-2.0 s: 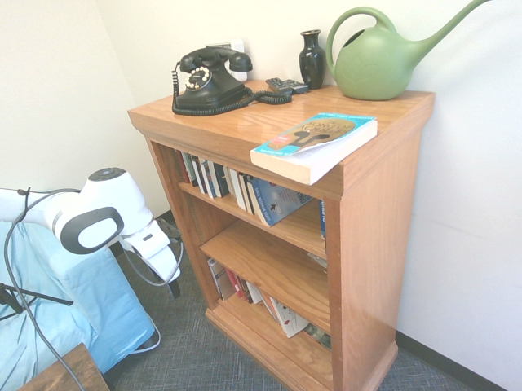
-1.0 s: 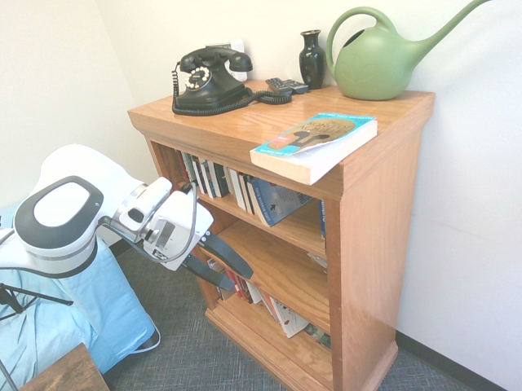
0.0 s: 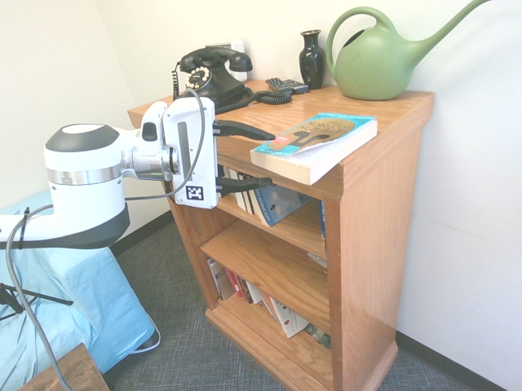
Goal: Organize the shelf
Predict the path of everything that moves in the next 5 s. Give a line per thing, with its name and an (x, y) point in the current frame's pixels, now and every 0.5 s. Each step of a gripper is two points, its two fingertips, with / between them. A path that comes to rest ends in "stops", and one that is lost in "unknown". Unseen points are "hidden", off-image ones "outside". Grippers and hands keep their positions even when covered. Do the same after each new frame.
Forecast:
turquoise and gold paperback book: (315, 144) (315, 144) (316, 144) (317, 144) (317, 143) (306, 143) (265, 158) (223, 172) (214, 196) (213, 222) (219, 237)
gripper: (271, 137)/(268, 177) (295, 132)/(290, 171) (305, 141)/(299, 179) (309, 145)/(305, 174) (308, 146)/(307, 160) (301, 146)/(300, 152) (254, 143)/(253, 148) (206, 184)/(204, 187) (184, 231)/(182, 231) (192, 245)/(189, 244) (207, 251)/(204, 251)

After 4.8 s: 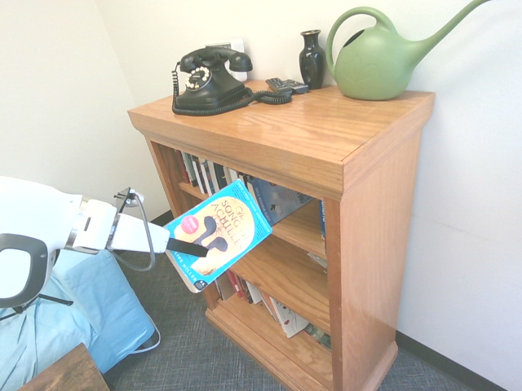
turquoise and gold paperback book: (215, 236) (225, 238) (244, 231) (250, 225) (257, 221) (263, 217) (270, 208) (281, 204) (272, 202) (268, 204) (267, 209)
gripper: (202, 250)/(199, 250) (213, 252)/(210, 251) (231, 244)/(228, 243) (242, 232)/(238, 232) (245, 231)/(242, 230) (253, 227)/(249, 227) (259, 219)/(255, 218) (271, 215)/(268, 214) (265, 212)/(262, 211) (256, 212)/(253, 211) (255, 214)/(248, 212)

